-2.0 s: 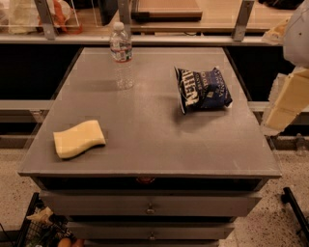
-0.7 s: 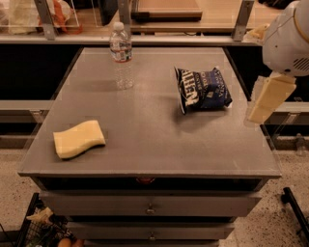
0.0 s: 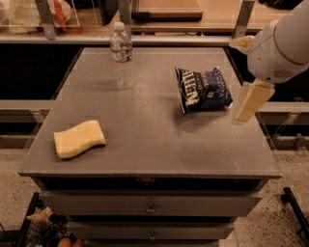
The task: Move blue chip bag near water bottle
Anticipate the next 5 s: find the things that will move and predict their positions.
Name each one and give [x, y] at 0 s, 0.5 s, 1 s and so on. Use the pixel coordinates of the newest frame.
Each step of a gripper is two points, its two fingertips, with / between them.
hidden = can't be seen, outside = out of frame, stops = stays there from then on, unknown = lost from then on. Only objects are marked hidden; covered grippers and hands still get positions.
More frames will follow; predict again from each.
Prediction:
blue chip bag: [202, 90] [202, 90] [202, 90] [202, 91] [201, 91] [201, 91] [202, 90] [205, 80] [206, 69] [204, 62] [196, 61]
robot gripper: [230, 44]/[238, 122] [224, 48]/[231, 120] [219, 50]/[221, 118] [211, 60]/[213, 112] [204, 70]/[206, 107] [199, 77]/[201, 101] [201, 80]/[202, 96] [203, 71]/[204, 87] [204, 59]/[205, 76] [202, 51]/[203, 68] [194, 49]/[197, 67]

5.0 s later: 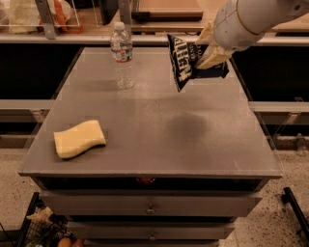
blue chip bag: [196, 61] [183, 64] [175, 68] [169, 68] [163, 69] [156, 70] [148, 71] [143, 71] [141, 71] [141, 75] [141, 78]
clear plastic water bottle: [122, 57] [122, 57] [122, 57] [122, 57] [122, 57] [122, 57] [122, 57] [122, 57] [122, 57] [122, 57] [104, 67]
robot gripper: [194, 49]/[197, 67] [182, 51]/[189, 68] [172, 55]/[182, 70] [167, 57]/[177, 71] [161, 58]/[171, 71] [154, 59]/[165, 72] [146, 61]/[157, 74] [141, 61]/[152, 74] [138, 61]/[149, 74] [134, 61]/[149, 76] [126, 48]/[162, 80]

